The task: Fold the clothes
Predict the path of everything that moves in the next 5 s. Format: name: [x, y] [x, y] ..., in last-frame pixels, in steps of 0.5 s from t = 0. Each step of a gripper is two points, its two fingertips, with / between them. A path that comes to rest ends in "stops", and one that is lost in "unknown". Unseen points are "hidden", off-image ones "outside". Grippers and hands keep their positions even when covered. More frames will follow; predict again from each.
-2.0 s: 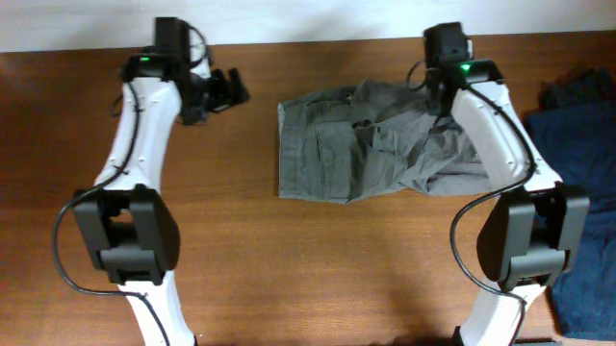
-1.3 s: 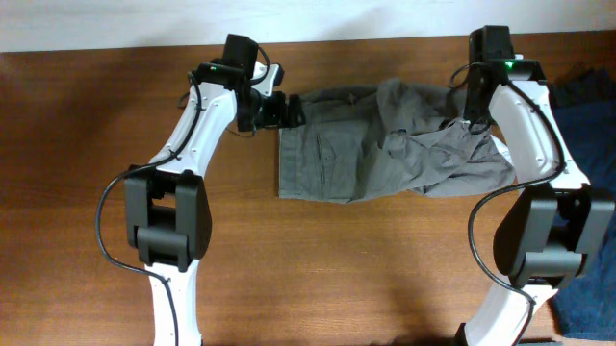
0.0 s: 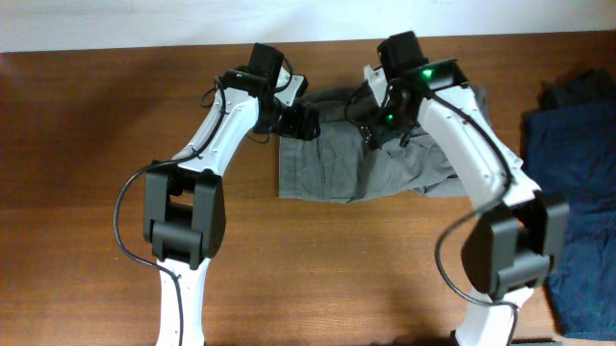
grey shorts: [387, 143] [387, 143] [393, 141] [394, 139] [395, 137] [395, 137] [395, 137] [395, 137] [395, 137] [396, 137] [402, 138]
robot's left gripper: [283, 127]/[320, 132] [289, 122]/[319, 127] [292, 131]/[325, 135] [255, 110]/[291, 114] [232, 90]/[271, 92] [281, 86]/[319, 92] [280, 91]/[318, 97] stops
robot's right gripper: [368, 138]/[407, 119] [409, 127]/[411, 127] [464, 106]/[464, 106] [487, 109]/[496, 108] [480, 111]/[529, 114] [459, 140]/[506, 137] [437, 155]/[476, 162] [435, 160]/[473, 174] [449, 158]/[468, 167] [461, 160]/[461, 160] [496, 164]/[497, 164]

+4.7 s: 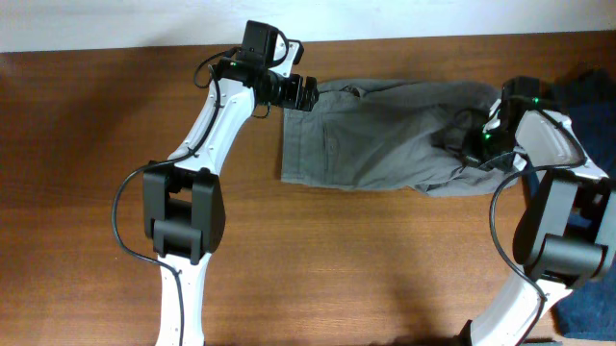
grey shorts: [397, 137] [405, 139] [412, 140] [419, 142] [426, 144] [431, 145] [431, 145] [431, 145] [406, 139] [374, 131] [344, 124]
robot's left gripper: [280, 91]/[318, 96] [280, 91]/[318, 96] [285, 92]/[322, 97] [288, 92]/[324, 97] [289, 92]/[324, 97] [289, 92]/[324, 98] [297, 122]/[330, 117] [306, 148]/[336, 134] [343, 160]/[366, 149] [331, 143]/[331, 143] [249, 133]/[249, 133]
robot's right gripper: [468, 163]/[468, 163] [499, 180]/[507, 182] [488, 151]/[536, 168] [456, 138]/[496, 150] [490, 160]/[493, 161] [528, 137]/[578, 148] [480, 100]/[529, 110] [477, 98]/[525, 109] [474, 95]/[521, 106] [473, 96]/[521, 107] [457, 92]/[486, 100]

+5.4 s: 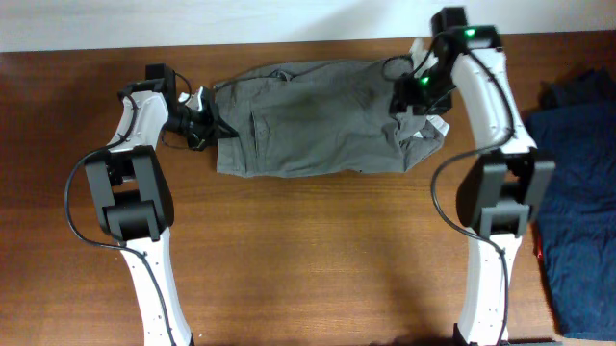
robot's left gripper: [238, 134]/[238, 134] [236, 138]/[236, 138] [235, 138]/[235, 138] [235, 138]/[235, 138] [236, 139]/[236, 139] [235, 139]/[235, 139] [235, 139]/[235, 139] [235, 140]/[235, 140] [212, 136]/[220, 132] [189, 127]/[222, 111] [208, 129]/[236, 113]
robot's right gripper: [390, 112]/[413, 114] [413, 117]/[440, 120] [407, 113]/[430, 116] [414, 116]/[415, 116] [446, 81]/[450, 81] [430, 113]/[472, 113] [404, 142]/[436, 138] [432, 142]/[438, 141] [436, 141]/[475, 135] [429, 94]/[472, 95] [421, 96]/[463, 97]

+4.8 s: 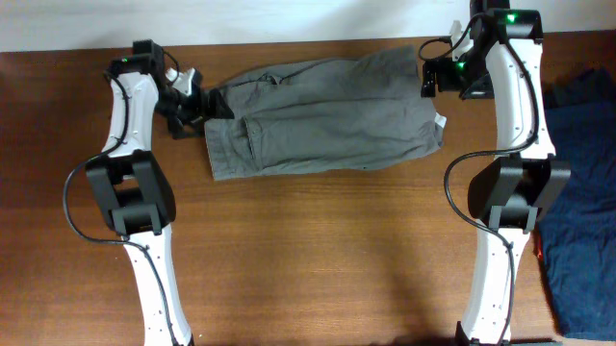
grey shorts: [324, 114] [324, 114] [341, 114] [314, 121] [244, 120] [255, 113] [278, 93] [302, 86] [321, 90] [339, 94] [364, 101]
robot's left gripper: [206, 132]/[235, 116] [220, 126]/[244, 109] [262, 126]/[271, 120] [234, 137]/[235, 137] [157, 120]/[158, 119] [184, 100]/[185, 100] [223, 65]/[224, 64] [267, 35]/[268, 35] [306, 41]/[307, 40] [340, 65]/[341, 64] [375, 72]/[376, 71]
robot's right gripper: [422, 94]/[464, 96] [419, 95]/[460, 97] [418, 95]/[459, 98] [418, 96]/[459, 98] [417, 96]/[458, 98] [409, 89]/[448, 93] [396, 78]/[435, 81] [370, 82]/[407, 84] [369, 87]/[406, 91] [376, 88]/[413, 93] [384, 87]/[421, 93]

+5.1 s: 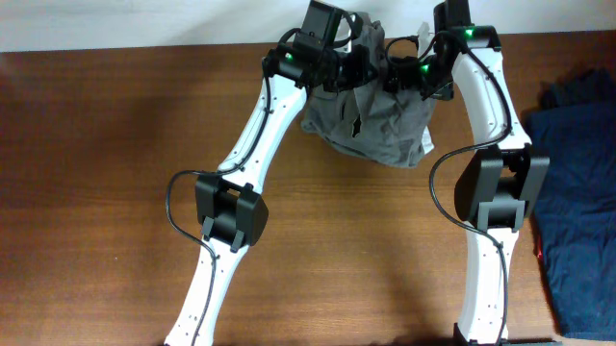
grey shorts: [370, 104] [371, 104] [375, 106] [375, 105] [375, 104] [375, 104] [375, 104] [375, 104] [375, 104] [385, 104] [413, 109]
robot's left gripper: [377, 72]/[378, 72] [378, 73]/[379, 73] [391, 91]/[428, 87] [303, 51]/[335, 38] [229, 69]/[257, 45] [225, 71]/[255, 48] stops
robot's right gripper: [384, 87]/[421, 93] [410, 87]/[447, 96] [417, 89]/[454, 100] [435, 66]/[473, 78] [365, 78]/[408, 75] [367, 88]/[410, 89] [364, 91]/[402, 92] [387, 83]/[422, 85] [396, 82]/[423, 83] [417, 84]/[418, 84] [462, 95]/[462, 95]

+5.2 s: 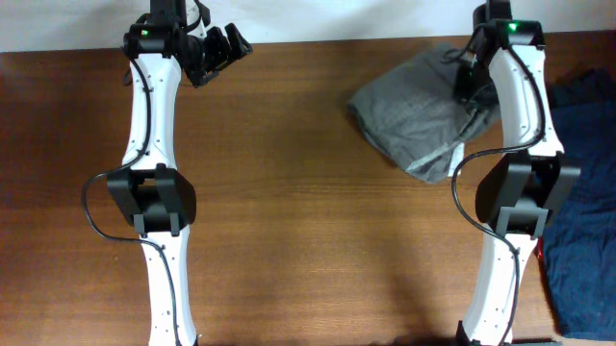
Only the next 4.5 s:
robot's left gripper: [220, 71]/[252, 49] [220, 71]/[252, 49] [220, 71]/[251, 49] [220, 71]/[251, 49] [220, 73]/[251, 51] [220, 74]/[251, 52] [220, 74]/[251, 52] [220, 74]/[251, 52] [220, 76]/[251, 54] [245, 56]/[277, 52]
robot's right gripper: [473, 106]/[481, 108] [482, 110]/[519, 118] [467, 73]/[475, 75] [451, 123]/[457, 126] [459, 117]/[462, 122] [395, 98]/[398, 102] [379, 131]/[382, 135] [436, 73]/[440, 77] [440, 101]/[445, 107] [465, 72]/[474, 88]

